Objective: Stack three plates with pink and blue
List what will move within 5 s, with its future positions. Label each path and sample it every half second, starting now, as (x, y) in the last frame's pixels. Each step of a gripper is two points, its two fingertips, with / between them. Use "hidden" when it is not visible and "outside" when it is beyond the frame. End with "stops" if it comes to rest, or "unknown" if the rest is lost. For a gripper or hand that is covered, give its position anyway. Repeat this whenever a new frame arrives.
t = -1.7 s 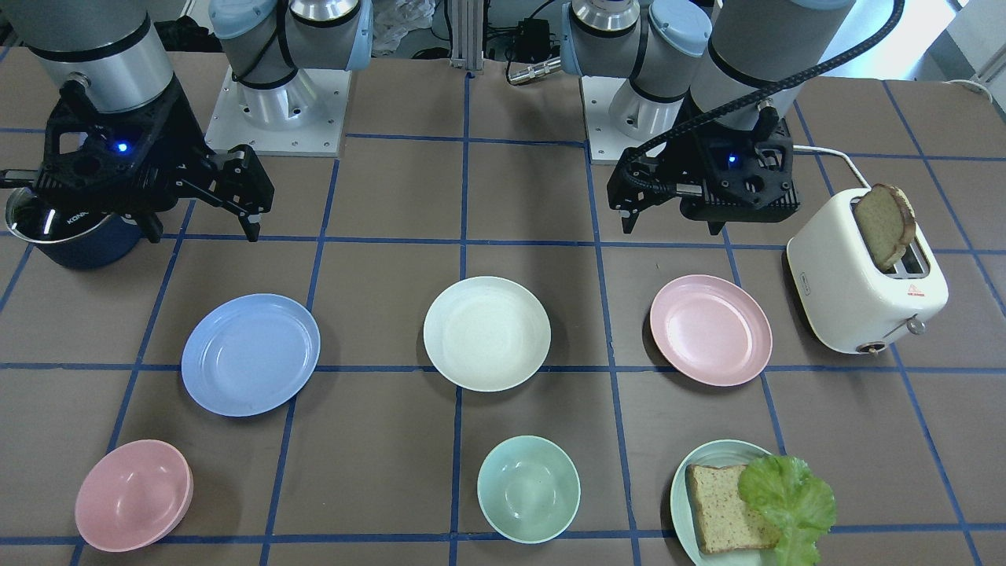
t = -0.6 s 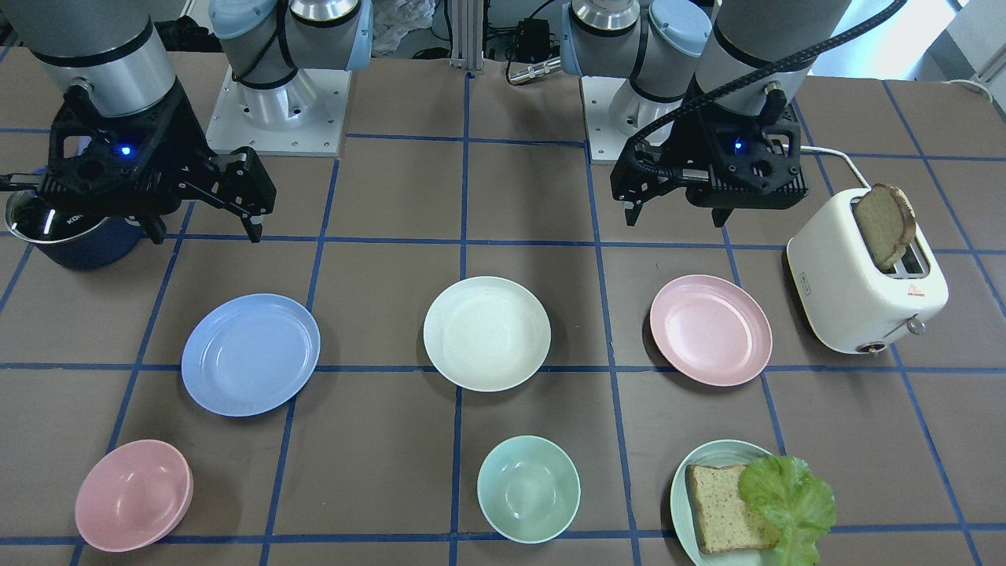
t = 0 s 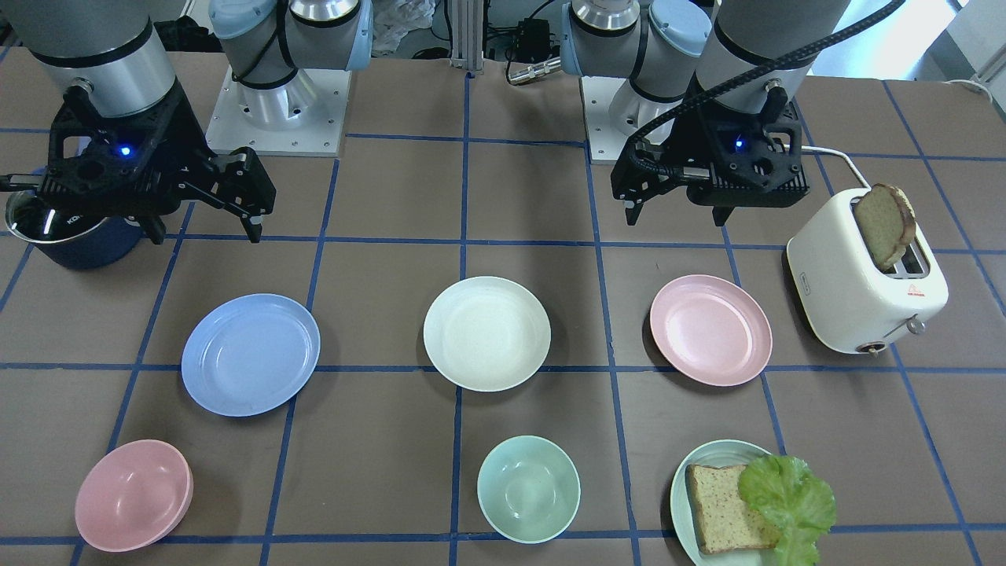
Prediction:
pink plate: (711, 330) (711, 330) (711, 330) (711, 330) (711, 330) (711, 330) (711, 330) (711, 330) (710, 331) (697, 337) (685, 343)
robot's left gripper: (713, 220)/(633, 220) (713, 220)/(634, 219) (715, 220)/(636, 220) (714, 221)/(635, 221) (711, 223)/(632, 223) (701, 240)/(625, 240) (687, 267)/(617, 264) (673, 314)/(614, 308) (678, 322)/(625, 319) (661, 329)/(637, 327) (648, 330)/(646, 330)
robot's right gripper: (255, 236)/(167, 238) (253, 236)/(165, 238) (253, 236)/(165, 238) (253, 236)/(165, 238) (252, 237)/(164, 239) (252, 238)/(164, 239) (249, 239)/(162, 241) (231, 252)/(149, 250) (220, 291)/(151, 288) (210, 329)/(153, 323) (212, 356)/(168, 351)

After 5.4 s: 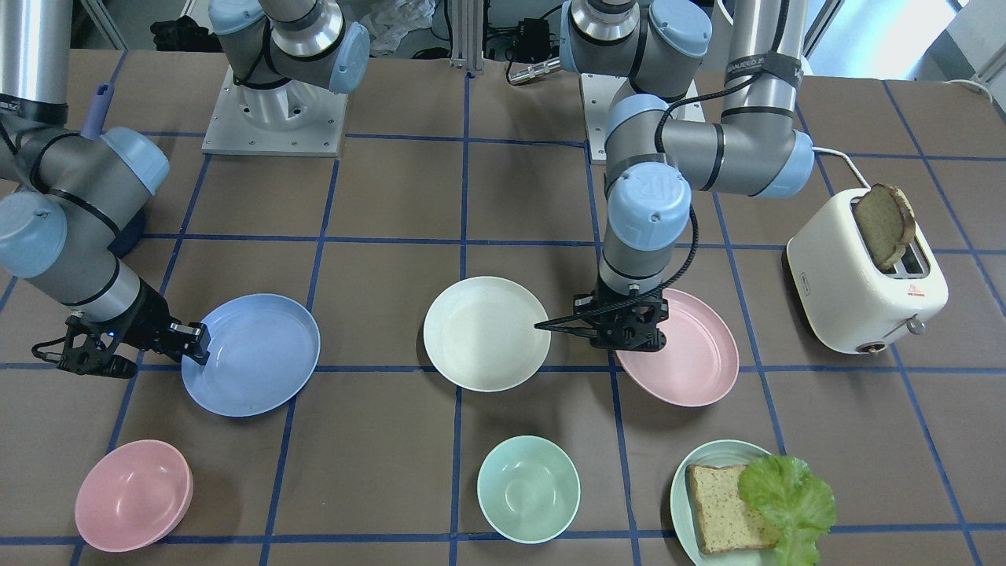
pink plate: (676, 347) (609, 339) (541, 331) (501, 328) (492, 331) stops
blue plate: (250, 354) (240, 357) (230, 361) (219, 364) (206, 366) (211, 369) (294, 372) (354, 360) (413, 348) (472, 336) (481, 335)
robot's left gripper: (616, 334)/(614, 334) (529, 325)/(526, 325) (454, 313)/(452, 313) (439, 315)/(437, 315) (435, 320)/(424, 318) (490, 315)/(432, 310) (572, 293)/(503, 287) (636, 241)/(564, 240) (656, 229)/(583, 230) stops
robot's right gripper: (210, 360)/(182, 357) (195, 356)/(193, 356) (174, 357)/(171, 357) (150, 354)/(147, 354) (133, 356)/(130, 356) (127, 355)/(124, 355) (226, 353)/(223, 352) (349, 338)/(346, 337) (393, 325)/(391, 324) (413, 313)/(411, 313) (423, 310)/(419, 309)

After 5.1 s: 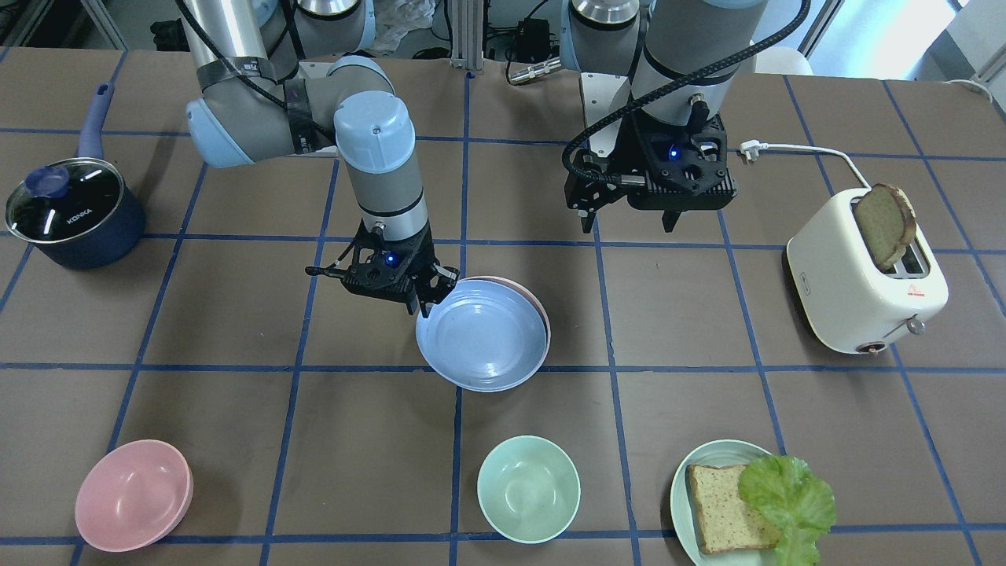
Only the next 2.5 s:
robot's right gripper: (425, 311)/(416, 310) (398, 340)/(350, 332) (270, 348)/(213, 335) (239, 263)/(158, 250) (241, 245)/(154, 242) (239, 237)/(150, 235)

